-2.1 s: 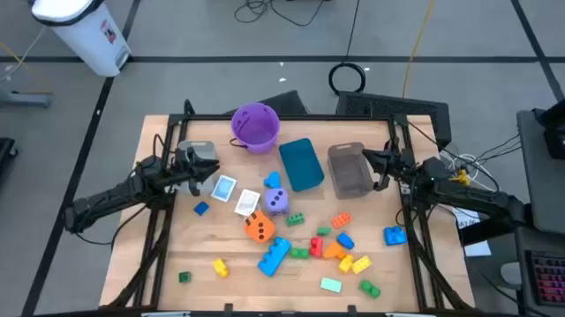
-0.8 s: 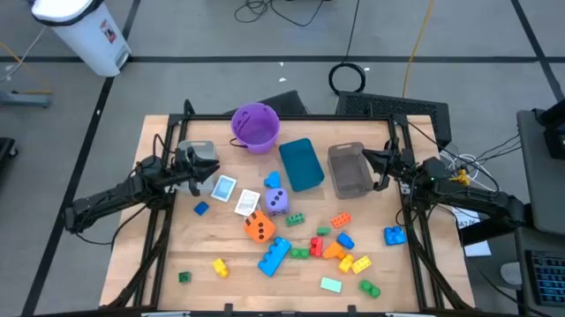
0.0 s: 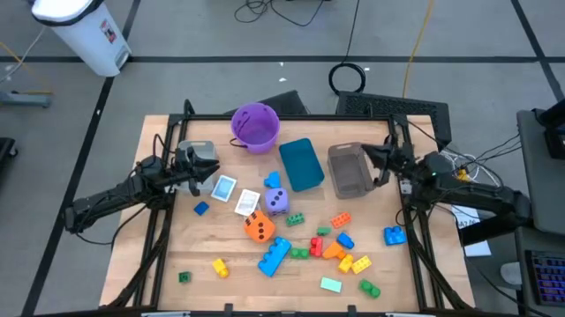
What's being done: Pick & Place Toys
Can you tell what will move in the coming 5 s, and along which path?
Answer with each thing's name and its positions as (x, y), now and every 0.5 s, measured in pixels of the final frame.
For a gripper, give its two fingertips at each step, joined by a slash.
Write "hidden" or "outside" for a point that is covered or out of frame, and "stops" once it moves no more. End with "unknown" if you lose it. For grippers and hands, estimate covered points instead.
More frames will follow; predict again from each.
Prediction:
robot's left gripper: (220, 163)/(221, 167) (220, 163)/(221, 167) (210, 149)/(208, 151) (185, 129)/(184, 134) (226, 132)/(223, 138) (253, 137)/(250, 140) (241, 137)/(236, 141) (222, 134)/(218, 139) (219, 162)/(219, 166) (213, 195)/(214, 199) (211, 229)/(212, 232)
robot's right gripper: (362, 144)/(362, 144) (339, 125)/(339, 125) (315, 134)/(315, 134) (309, 134)/(309, 134) (286, 128)/(286, 128) (269, 138)/(269, 137) (267, 145)/(267, 145) (270, 172)/(270, 172) (270, 172)/(270, 172) (274, 165)/(274, 165) (276, 133)/(276, 133)

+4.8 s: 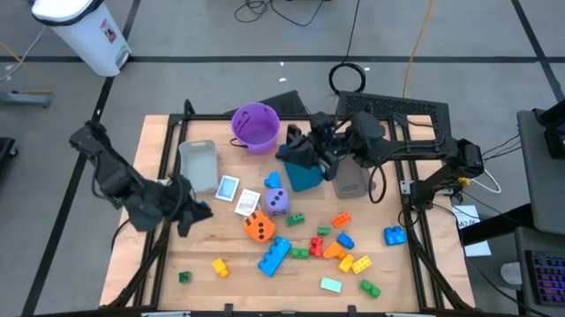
white playing card deck: (247, 203) (247, 203) (247, 202) (248, 202) (248, 202) (250, 200) (253, 195) (255, 187) (258, 179) (262, 179) (266, 185)
robot's left gripper: (212, 212)/(213, 216) (213, 239)/(214, 242) (226, 230)/(229, 230) (231, 221)/(237, 219) (234, 214)/(243, 210) (243, 210)/(251, 207) (249, 207)/(253, 205) (251, 196)/(253, 197) (244, 178)/(243, 180) (257, 191)/(257, 195) (257, 189)/(257, 194)
robot's right gripper: (278, 153)/(278, 153) (278, 141)/(278, 141) (274, 165)/(274, 164) (301, 176)/(300, 176) (304, 186)/(304, 185) (304, 186)/(304, 185) (304, 186)/(304, 186) (301, 181)/(301, 181) (287, 172)/(287, 164) (271, 181)/(270, 167) (272, 181)/(271, 168)

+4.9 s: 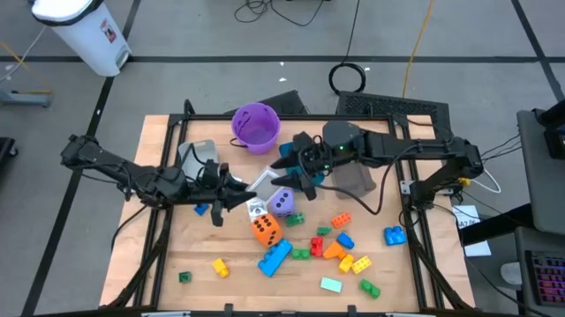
white playing card deck: (266, 185) (266, 185) (266, 186) (268, 181) (279, 158) (290, 136) (335, 137) (354, 149) (350, 158) stops
robot's left gripper: (257, 189)/(257, 194) (257, 190)/(257, 194) (257, 190)/(257, 194) (260, 179)/(259, 187) (230, 143)/(228, 154) (212, 140)/(210, 151) (227, 161)/(225, 171) (244, 167)/(243, 176) (254, 159)/(254, 168) (254, 155)/(255, 163) (254, 155)/(255, 163)
robot's right gripper: (272, 181)/(271, 168) (274, 186)/(272, 177) (274, 183)/(273, 180) (273, 183)/(273, 179) (277, 170)/(276, 166) (295, 133)/(295, 129) (330, 143)/(333, 140) (352, 151)/(355, 149) (349, 156)/(352, 155) stops

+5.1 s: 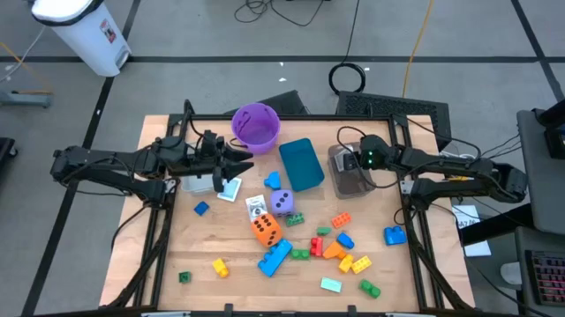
robot's left gripper: (254, 155)/(255, 163) (254, 155)/(255, 163) (254, 155)/(255, 163) (254, 155)/(255, 163) (254, 155)/(255, 163) (258, 175)/(259, 185) (255, 196)/(255, 208) (244, 215)/(244, 229) (255, 218)/(258, 229) (263, 207)/(267, 217) (259, 216)/(267, 229)
robot's right gripper: (346, 157)/(349, 157) (345, 157)/(350, 156) (347, 154)/(352, 152) (349, 136)/(353, 135) (349, 112)/(348, 112) (317, 155)/(317, 151) (285, 179)/(287, 173) (282, 184)/(285, 177) (298, 163)/(302, 156) (324, 170)/(327, 163) (324, 189)/(327, 182)

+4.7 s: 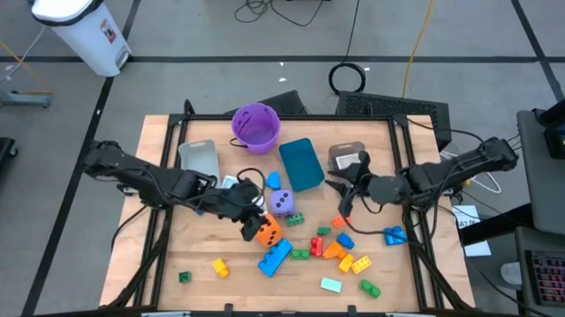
robot's left gripper: (264, 212)/(270, 221) (257, 213)/(268, 229) (256, 211)/(268, 227) (259, 219)/(270, 233) (258, 216)/(270, 230) (259, 220)/(270, 234) (260, 222)/(272, 236) (263, 225)/(275, 238) (262, 226)/(273, 239) (259, 228)/(269, 243) (259, 230)/(267, 242)
robot's right gripper: (324, 180)/(328, 173) (323, 189)/(326, 182) stops

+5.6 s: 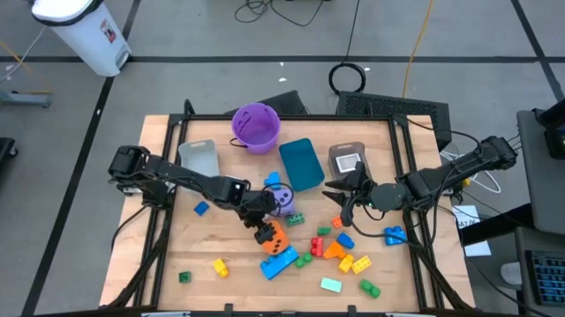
orange die: (274, 238) (273, 237) (273, 237) (273, 237) (274, 238) (276, 240) (279, 242) (277, 240) (275, 233) (259, 209) (240, 185)
long blue brick: (279, 262) (283, 270) (288, 278) stops
green brick: (304, 260) (311, 265) (318, 270) stops
robot's left gripper: (261, 229)/(268, 240) (262, 226)/(269, 235) (264, 223)/(270, 231) (263, 221)/(273, 232) (264, 226)/(274, 238) (268, 235)/(277, 246) (269, 236)/(275, 244) (271, 234)/(276, 241) (271, 229)/(276, 236) (255, 200)/(261, 207) (218, 167)/(225, 171)

